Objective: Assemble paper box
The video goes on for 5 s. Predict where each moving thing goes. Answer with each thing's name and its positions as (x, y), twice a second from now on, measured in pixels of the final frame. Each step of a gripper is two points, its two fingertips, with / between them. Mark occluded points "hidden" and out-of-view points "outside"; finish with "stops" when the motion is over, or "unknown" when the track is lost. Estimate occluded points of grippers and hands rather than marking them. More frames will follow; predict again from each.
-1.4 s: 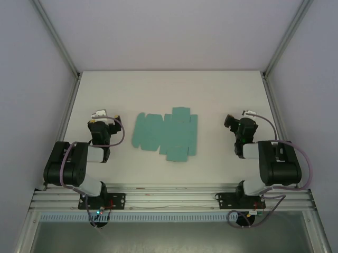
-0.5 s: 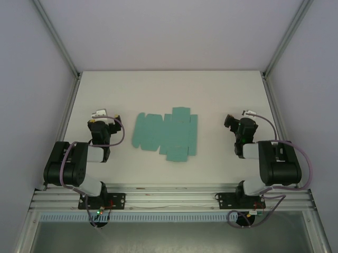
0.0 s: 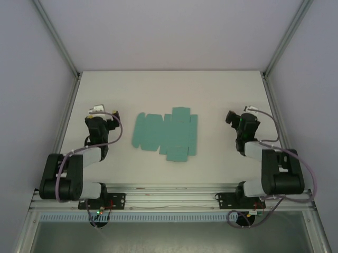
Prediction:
green paper box: (167, 133) (167, 133) (167, 132) (167, 131) (166, 121) (165, 113) (169, 117) (175, 131) (174, 136) (172, 141) (171, 141)
left gripper: (90, 116)/(114, 111) (109, 119)/(125, 116) (129, 121)/(137, 122) (148, 124)/(148, 127) (145, 119)/(144, 121) (142, 114)/(141, 117) (141, 116)/(140, 118) (137, 117)/(138, 123) (151, 111)/(151, 116) (164, 105)/(164, 110) (164, 111)/(164, 115)
right gripper: (230, 112)/(256, 121) (215, 116)/(233, 123) (201, 120)/(210, 125) (187, 124)/(187, 128) (191, 118)/(192, 121) (195, 113)/(196, 115) (196, 115)/(197, 118) (195, 124)/(196, 126) (187, 126)/(189, 128) (180, 128)/(181, 130) (180, 128)/(181, 130)

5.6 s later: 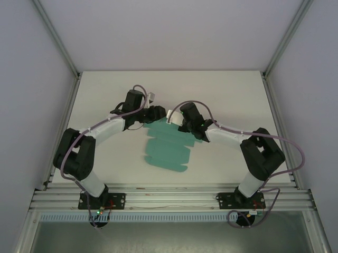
green paper box: (171, 141) (168, 141) (166, 137) (167, 136) (167, 137) (164, 138) (164, 137) (166, 137) (171, 135) (174, 133) (176, 131)
left gripper: (165, 112)/(164, 116) (167, 110)/(166, 114) (163, 112)/(163, 116) (143, 124)/(144, 130) (145, 124)/(146, 130) (153, 128)/(152, 130) (152, 128)/(151, 130) (154, 128)/(152, 131) (139, 112)/(140, 119) (145, 112)/(146, 117) (152, 114)/(152, 118)
right gripper: (180, 128)/(181, 130) (179, 127)/(181, 129) (178, 126)/(180, 129) (183, 126)/(184, 128) (184, 127)/(185, 129) (183, 128)/(184, 130) (183, 126)/(184, 129) (184, 126)/(186, 128) (177, 127)/(179, 129) (177, 120)/(179, 120) (176, 114)/(179, 113)

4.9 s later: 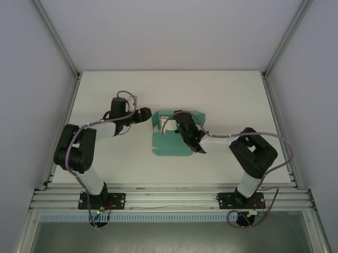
left gripper: (151, 111)/(151, 115) (156, 127)/(156, 130) (161, 126)/(161, 130) (161, 126)/(161, 129) (161, 127)/(160, 130) (161, 129)/(160, 132) (162, 128)/(161, 131) (163, 126)/(162, 128) (166, 126)/(165, 127) (167, 126)/(165, 127) (164, 125)/(163, 126)

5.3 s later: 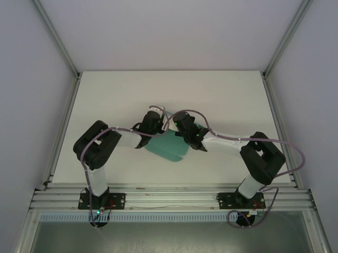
green paper box: (172, 135) (176, 140) (177, 142) (177, 142) (177, 142) (176, 140) (171, 135) (167, 137) (168, 139) (169, 137) (170, 134)
left gripper: (163, 124)/(161, 125) (167, 128)/(165, 129) (169, 130)/(167, 131) (169, 130)/(168, 131) (170, 128)/(168, 129) (170, 128)/(169, 129) (162, 126)/(160, 126) (157, 128)/(155, 129) (157, 130)/(155, 130) (157, 128)/(155, 128) (158, 126)/(155, 126)
right gripper: (178, 119)/(181, 118) (179, 117)/(181, 120) (177, 117)/(179, 121) (174, 118)/(176, 122) (174, 118)/(176, 122) (175, 120)/(177, 124) (189, 115)/(189, 123) (191, 119)/(191, 126) (184, 126)/(184, 132) (188, 127)/(187, 133) (196, 128)/(195, 136)

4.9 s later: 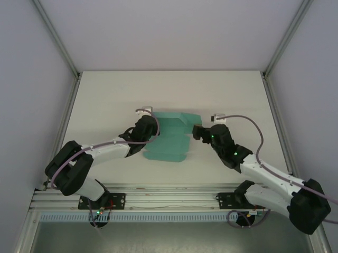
green paper box: (170, 134) (170, 134) (170, 133) (169, 134) (169, 136) (168, 137) (171, 135) (175, 133) (176, 133) (176, 133) (178, 132)
left gripper: (157, 126)/(155, 126) (158, 125)/(156, 126) (157, 125)/(155, 126) (158, 126)/(156, 126) (158, 126)/(156, 127) (159, 127)/(157, 128) (161, 127)/(159, 128) (163, 127)/(161, 128) (164, 127)/(162, 128) (165, 127)/(163, 128) (168, 125)/(166, 125)
right gripper: (195, 125)/(194, 133) (194, 131)/(194, 139) (182, 125)/(182, 133) (181, 126)/(184, 130) (185, 128)/(190, 127) (189, 131)/(197, 125) (183, 126)/(188, 121) (176, 120)/(179, 118) (178, 119)/(181, 118) (183, 120)/(186, 119) (178, 117)/(181, 116)

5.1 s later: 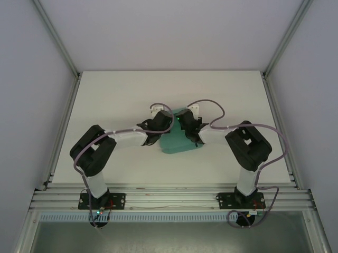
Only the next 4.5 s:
green paper box: (179, 131) (179, 131) (177, 131) (172, 135) (163, 151) (167, 147) (170, 143) stops
left gripper: (169, 124)/(167, 124) (169, 124)/(167, 124) (167, 122)/(165, 123) (168, 123)/(166, 122) (165, 140)/(163, 141) (171, 140)/(168, 141) (176, 141)/(173, 141) (170, 128)/(167, 133) (157, 108)/(154, 118) (146, 119)/(145, 129)
right gripper: (177, 116)/(180, 115) (177, 118)/(180, 120) (181, 120)/(181, 127) (197, 120)/(195, 129) (203, 131)/(202, 141) (206, 131)/(205, 141) (208, 130)/(207, 140) (199, 128)/(201, 137) (183, 126)/(188, 131) (176, 128)/(181, 131)

